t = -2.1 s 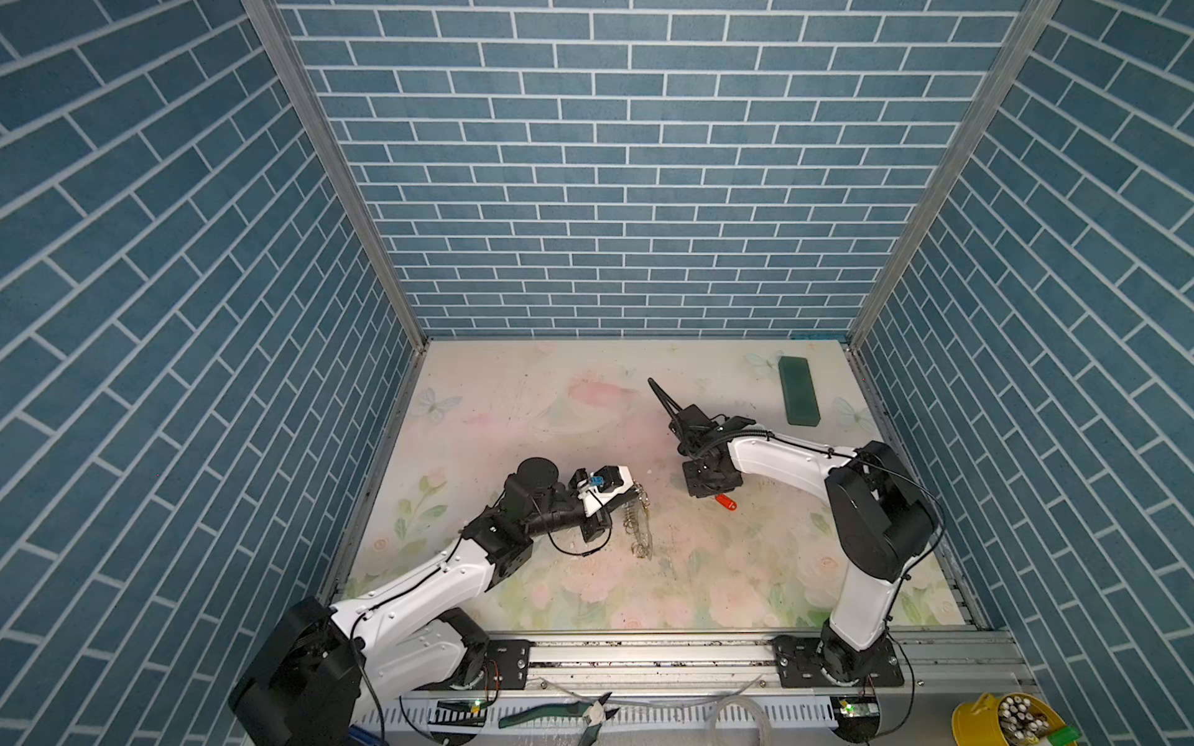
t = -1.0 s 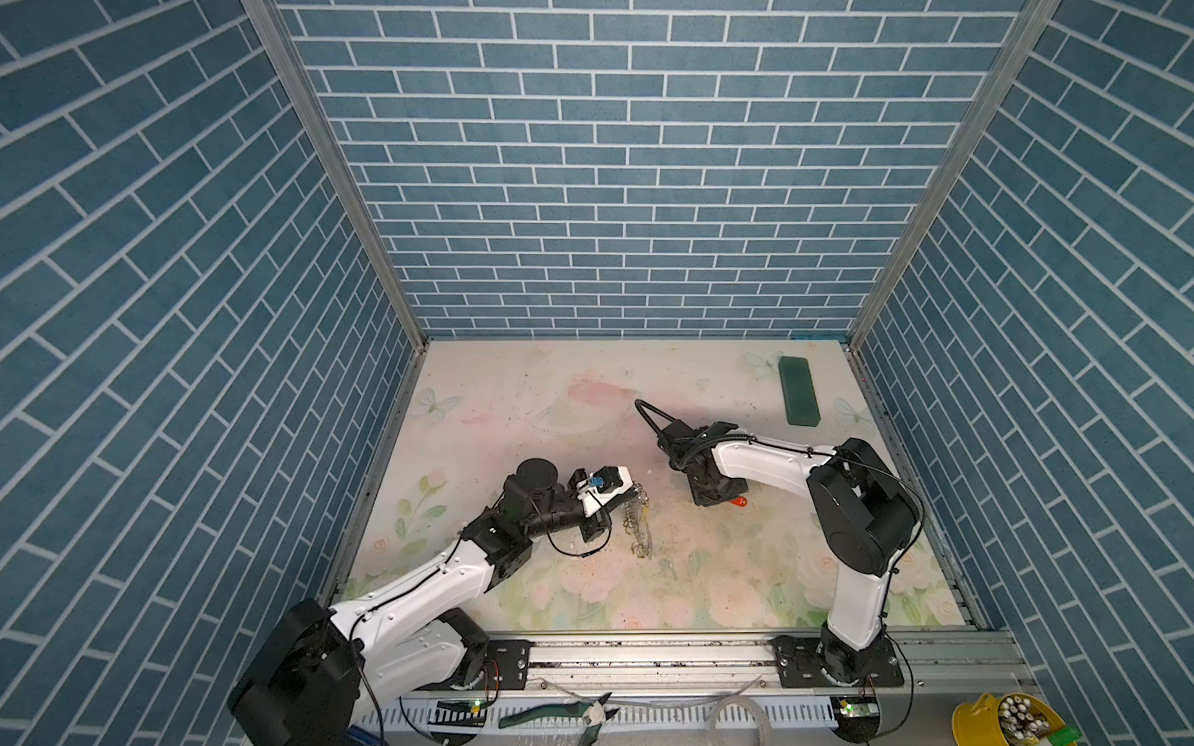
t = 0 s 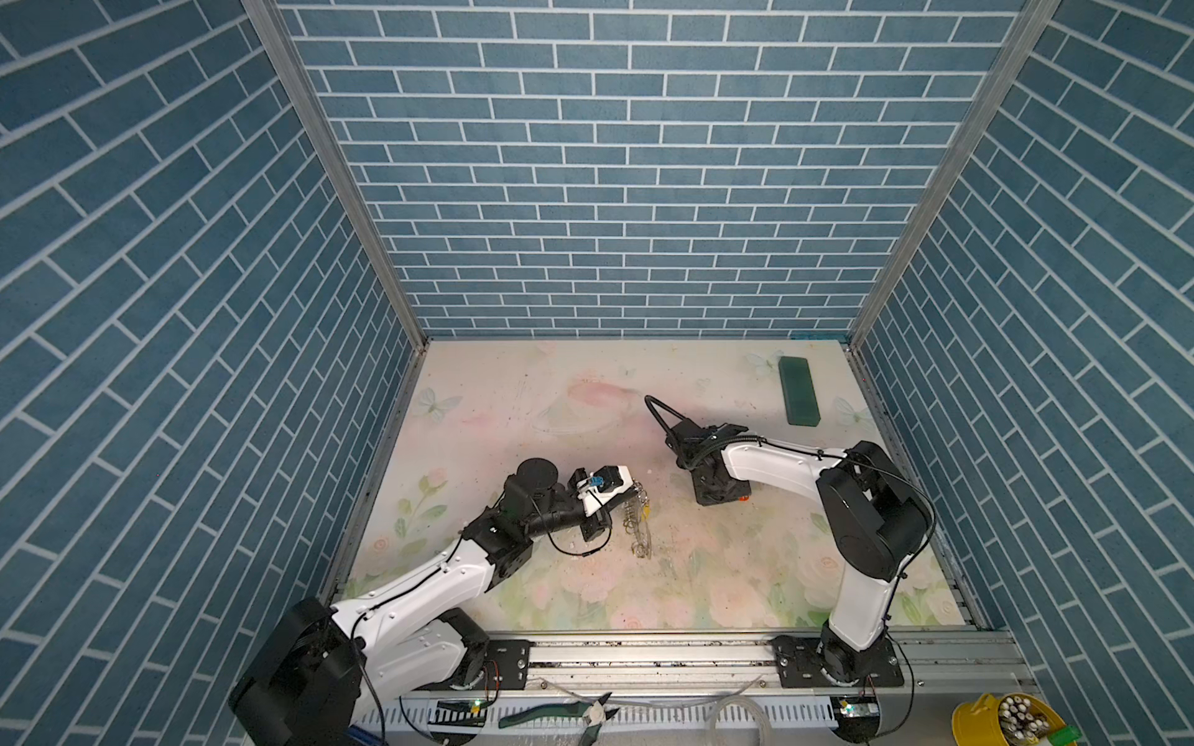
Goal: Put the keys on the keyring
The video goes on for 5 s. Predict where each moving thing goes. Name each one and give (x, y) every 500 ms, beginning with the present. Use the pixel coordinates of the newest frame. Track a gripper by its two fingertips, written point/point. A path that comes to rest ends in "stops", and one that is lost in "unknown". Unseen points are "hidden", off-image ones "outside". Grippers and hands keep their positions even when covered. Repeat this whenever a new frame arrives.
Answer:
key with red tag: (739, 496) hidden hidden (698, 485) (692, 493) (683, 504) (672, 521) (664, 532) stops
metal keyring with small rings: (638, 524) (638, 524) (638, 524) (638, 524) (640, 528) (643, 535) (647, 545) stops
key with yellow tag: (645, 513) (644, 512) (644, 511) (644, 511) (646, 518) (650, 529) (657, 548) stops
robot's left gripper: (636, 492)/(636, 492) (636, 492)/(636, 492) (636, 492)/(636, 492) (635, 490)/(636, 491) (638, 496)/(639, 497) (643, 506)/(643, 506) (649, 529)/(649, 529) stops
robot's right gripper: (725, 492)/(727, 492) (725, 494)/(727, 493) (727, 493)/(727, 493) (717, 469)/(717, 469) (694, 468)/(694, 468) (685, 486)/(685, 486) (676, 512)/(676, 512) (665, 527)/(665, 527) stops

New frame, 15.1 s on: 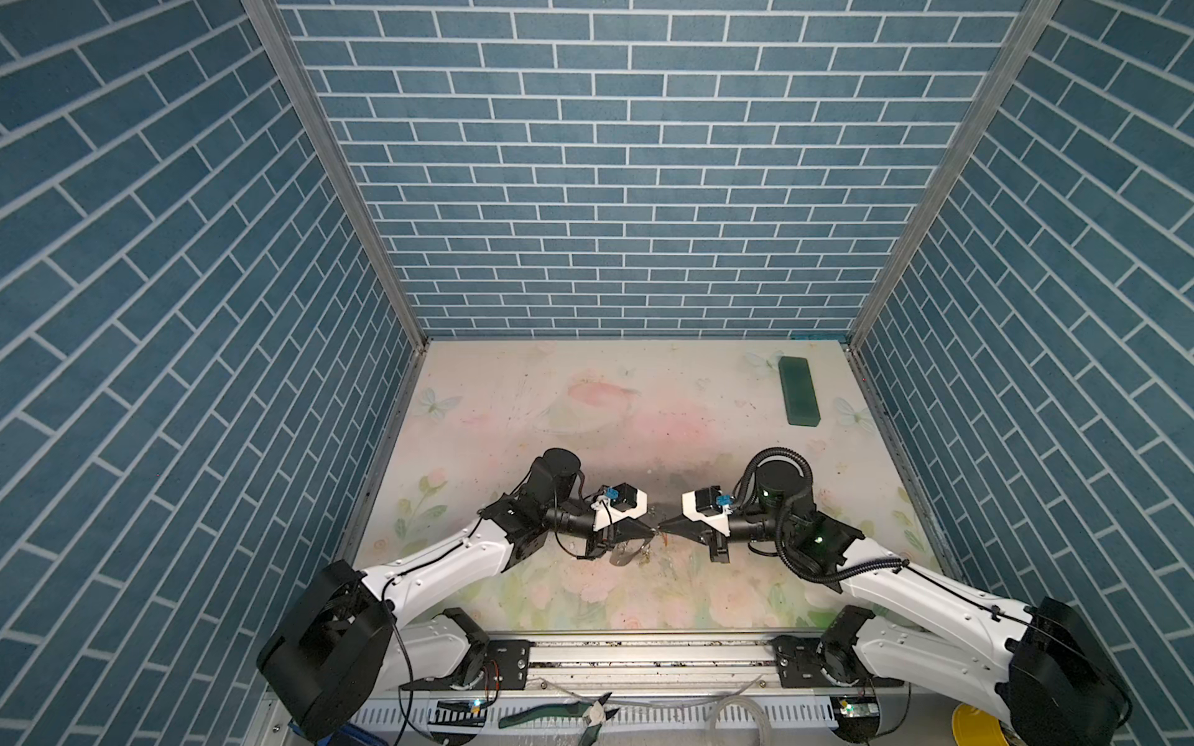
key with red tag: (664, 537) (664, 537) (662, 539) (666, 541) (666, 540) (667, 544) (665, 551) (662, 545) (659, 528) (656, 512) (651, 504)
robot's left gripper: (653, 533)/(653, 534) (653, 534)/(653, 534) (653, 533)/(653, 534) (654, 534)/(654, 535) (656, 533)/(656, 534) (655, 539)/(655, 539) (654, 553)/(654, 553) (652, 551)/(652, 551) (657, 531)/(657, 531) (659, 519)/(660, 519) (655, 509)/(655, 509)
robot's right gripper: (659, 528)/(659, 528) (660, 528)/(660, 528) (661, 530)/(661, 530) (661, 532)/(661, 532) (662, 530)/(662, 530) (660, 534)/(660, 534) (656, 543)/(656, 543) (651, 540)/(651, 539) (652, 518)/(651, 505) (658, 495)/(662, 479) (667, 502)/(668, 489)

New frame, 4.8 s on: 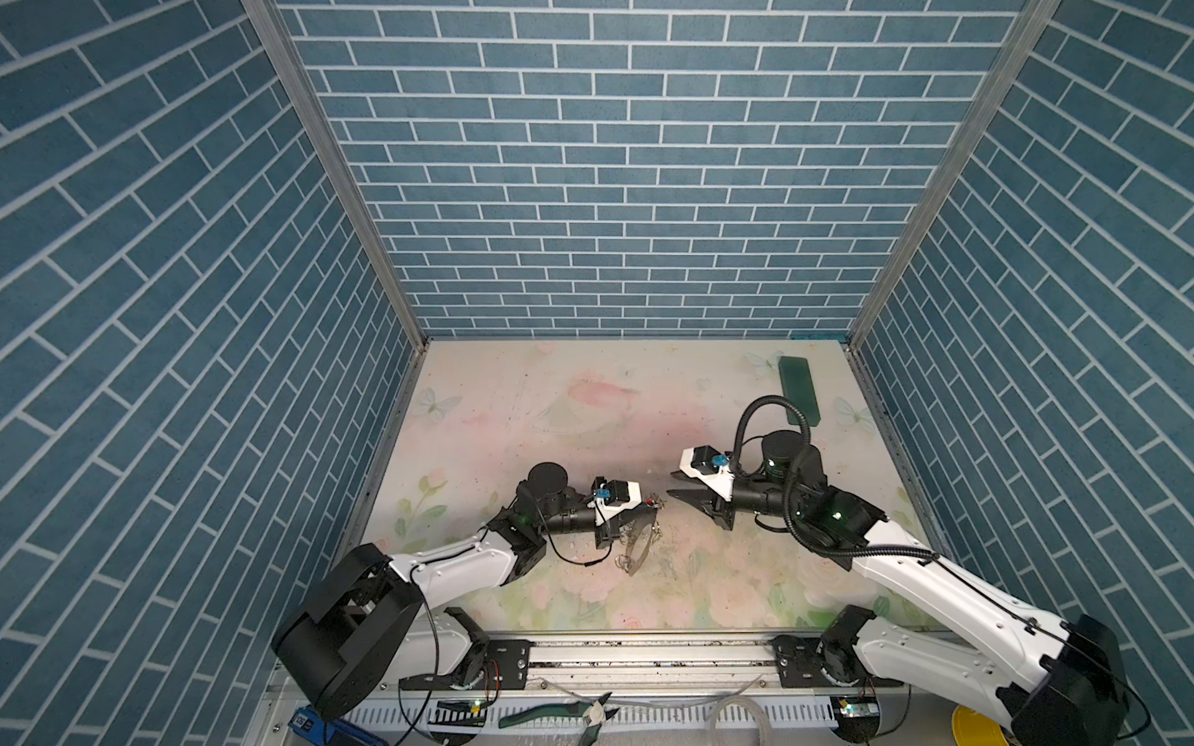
key with red tag: (651, 502) (651, 507) (653, 509) (654, 510) (662, 517) (662, 523) (656, 520) (652, 514) (651, 504) (649, 496) (652, 519)
robot's right gripper: (668, 492)/(671, 477) (663, 514)/(664, 504) (660, 518)/(660, 514) (658, 516)/(658, 516) (672, 511)/(672, 511) (673, 517)/(673, 517) (667, 516)/(667, 516) (664, 510)/(664, 510) (664, 506)/(664, 506) (660, 490)/(660, 490) (663, 507)/(663, 507)

